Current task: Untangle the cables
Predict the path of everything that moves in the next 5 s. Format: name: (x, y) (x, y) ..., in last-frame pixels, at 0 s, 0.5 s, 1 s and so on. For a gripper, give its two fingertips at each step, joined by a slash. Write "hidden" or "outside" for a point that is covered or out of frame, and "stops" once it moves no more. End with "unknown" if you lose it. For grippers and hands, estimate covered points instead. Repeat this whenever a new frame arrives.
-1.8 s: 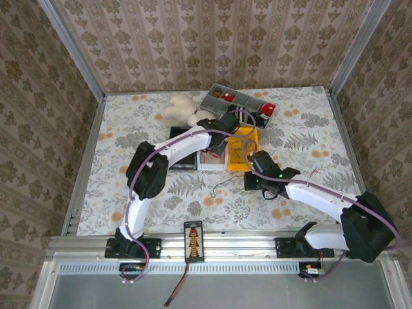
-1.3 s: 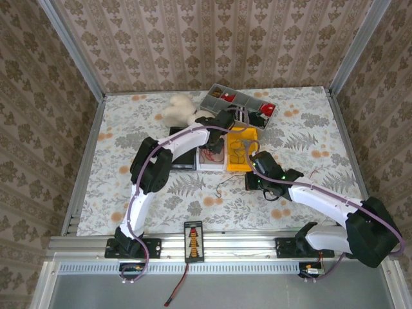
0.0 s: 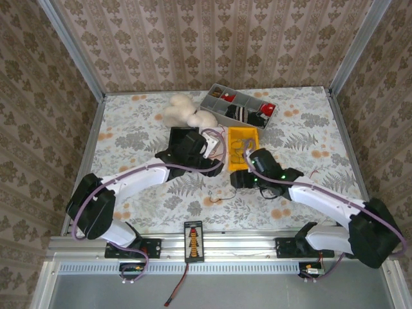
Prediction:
red cable: (295, 179) (293, 179) (291, 179) (286, 169) (277, 162) (275, 162) (274, 162) (274, 162) (274, 162) (273, 159) (273, 154)
black cable: (242, 190) (247, 189) (252, 188) (253, 186) (253, 184) (251, 185) (247, 185) (248, 184) (249, 185) (249, 187) (250, 190)
robot's left gripper: (206, 156)/(220, 165) (235, 162)/(246, 175) (225, 161)/(237, 174) (211, 158)/(225, 167) (217, 156)/(229, 165) (258, 160)/(265, 170) (264, 162)/(269, 170) (265, 159)/(270, 167) (270, 165)/(270, 165) (236, 163)/(236, 163) (160, 162)/(160, 162)
robot's right gripper: (232, 178)/(245, 176) (282, 167)/(294, 173) (281, 174)/(282, 175) (290, 158)/(290, 158) (276, 153)/(276, 154) (275, 158)/(275, 159) (274, 156)/(274, 156) (273, 155)/(273, 156) (273, 152)/(274, 152) (284, 160)/(285, 160) (294, 173)/(295, 173)

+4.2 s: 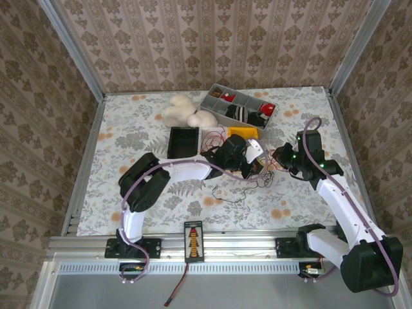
red cable: (273, 162) (273, 157) (273, 152) (274, 147) (249, 148) (224, 148) (206, 149) (212, 150) (213, 149) (212, 151) (212, 153)
black cable: (248, 185) (249, 188) (251, 191) stops
robot's left gripper: (263, 166)/(263, 166) (210, 163)/(210, 163) (138, 168)/(139, 168) (136, 172)/(136, 172) (145, 173)/(145, 173) (147, 173)/(148, 173) (149, 172)/(149, 172) (149, 173)/(150, 173) (150, 173)/(150, 173) (151, 168)/(151, 168) (151, 167)/(151, 167)
robot's right gripper: (275, 154)/(275, 154) (289, 166)/(289, 166) (296, 175)/(296, 175) (277, 145)/(278, 145) (200, 132)/(201, 133) (191, 137)/(191, 137) (201, 146)/(201, 146) (214, 148)/(215, 148) (214, 142)/(216, 143) (213, 144)/(216, 144) (212, 150)/(216, 149)

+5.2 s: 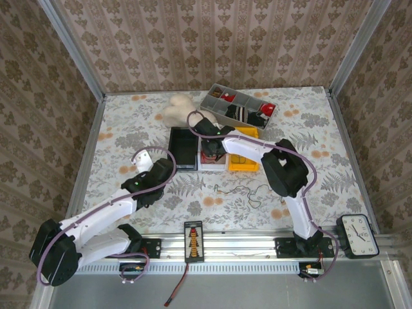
robot's left gripper: (150, 167)/(150, 167) (147, 164)/(147, 164) (146, 161)/(146, 161) (146, 161)/(146, 161) (144, 145)/(144, 145) (164, 114)/(164, 114) (173, 118)/(173, 118) (159, 128)/(182, 122) (145, 149)/(165, 136) (145, 151)/(165, 137) (145, 152)/(165, 139)
robot's right gripper: (211, 149)/(217, 148) (210, 138)/(220, 137) (214, 143)/(227, 138) (223, 149)/(236, 145) (228, 141)/(241, 139) (233, 141)/(246, 140) (238, 143)/(252, 143) (245, 153)/(259, 155) (256, 174)/(271, 180) (242, 195)/(254, 194) (246, 191)/(246, 191)

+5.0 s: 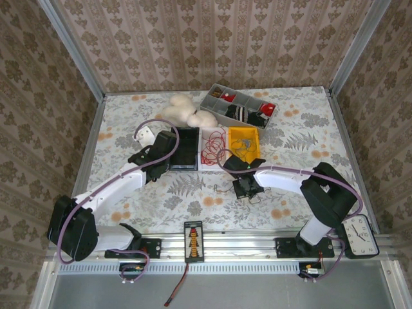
black cable: (245, 192) (218, 185) (181, 151) (181, 148) (180, 145) (180, 143) (181, 145) stops
robot's left gripper: (145, 152)/(165, 139) (145, 153)/(165, 139) (137, 157)/(156, 142) (123, 164)/(142, 147) (122, 165)/(140, 148) (122, 167)/(140, 150) (121, 168)/(140, 151) (120, 168)/(139, 151) (122, 167)/(140, 150) (142, 158)/(153, 146) (157, 152)/(163, 145)
robot's right gripper: (246, 191)/(246, 191) (218, 177)/(218, 177) (175, 139)/(175, 139) (189, 129)/(189, 129) (187, 126)/(188, 126) (178, 109)/(178, 109) (176, 98)/(176, 98) (181, 121)/(182, 121) (183, 132)/(191, 129) (195, 135)/(204, 133) (205, 142)/(214, 140)

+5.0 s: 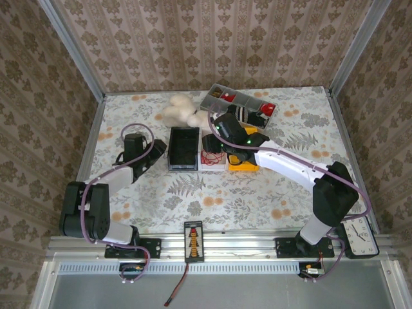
robot's left gripper: (157, 152)/(163, 145) (162, 153)/(167, 148) (164, 152)/(165, 151) (162, 149)/(164, 148) (171, 143)/(179, 141) (173, 144)/(179, 144) (176, 144)/(182, 145) (172, 145)/(178, 146) (172, 147)/(176, 147) (173, 142)/(173, 142) (179, 133)/(179, 133)

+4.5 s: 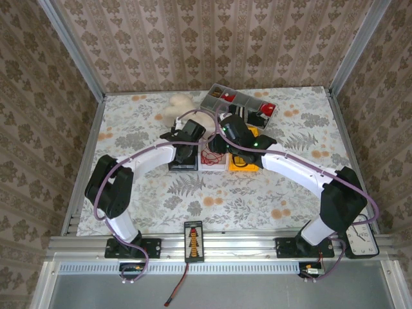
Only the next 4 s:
robot's left gripper: (173, 142)/(173, 142) (179, 133)/(179, 133) (182, 135)/(183, 135) (170, 142)/(189, 142) (129, 144)/(152, 135) (99, 176)/(120, 166) (107, 153)/(129, 146) (118, 149)/(140, 146) (119, 147)/(141, 145)
robot's right gripper: (211, 141)/(219, 140) (213, 141)/(222, 140) (215, 141)/(223, 140) (217, 141)/(226, 140) (248, 134)/(260, 135) (273, 153)/(297, 152) (284, 143)/(307, 145) (276, 143)/(298, 144) (276, 142)/(298, 142)

